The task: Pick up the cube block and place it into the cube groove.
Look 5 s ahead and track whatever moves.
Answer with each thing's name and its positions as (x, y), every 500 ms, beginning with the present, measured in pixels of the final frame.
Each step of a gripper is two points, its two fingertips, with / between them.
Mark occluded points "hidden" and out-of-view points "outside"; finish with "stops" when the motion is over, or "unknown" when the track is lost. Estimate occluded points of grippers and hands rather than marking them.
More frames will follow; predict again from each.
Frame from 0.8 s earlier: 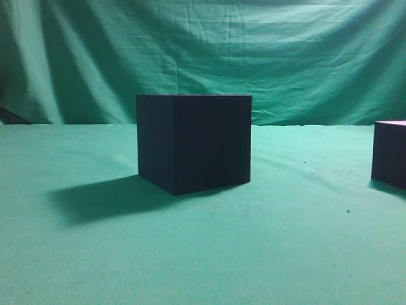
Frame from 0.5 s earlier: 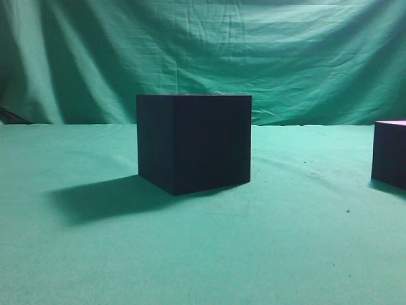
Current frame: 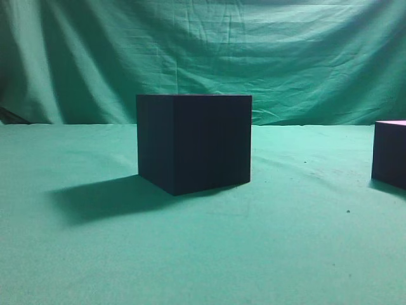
small dark cube block: (405, 155) (405, 155) (405, 155) (405, 155) (405, 155) (402, 146) (337, 82) (234, 27) (192, 62) (189, 62) (212, 81)
large dark box with cube groove: (194, 142) (194, 142) (194, 142) (194, 142) (194, 142) (194, 142) (194, 142) (194, 142) (194, 142) (190, 141) (207, 143)
robot gripper: outside outside outside outside outside (385, 131)/(405, 127) (388, 131)/(405, 126) outside (164, 54)/(222, 53) (162, 55)/(219, 53) (185, 79)/(236, 70)

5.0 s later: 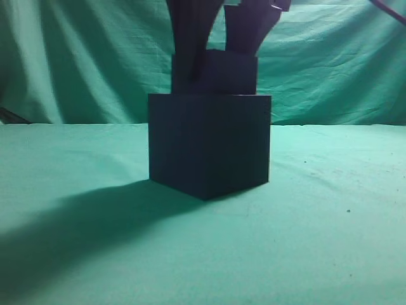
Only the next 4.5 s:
robot gripper: (187, 81)/(237, 71) (178, 50)/(241, 53) (174, 34)/(244, 43) outside outside outside outside outside outside outside

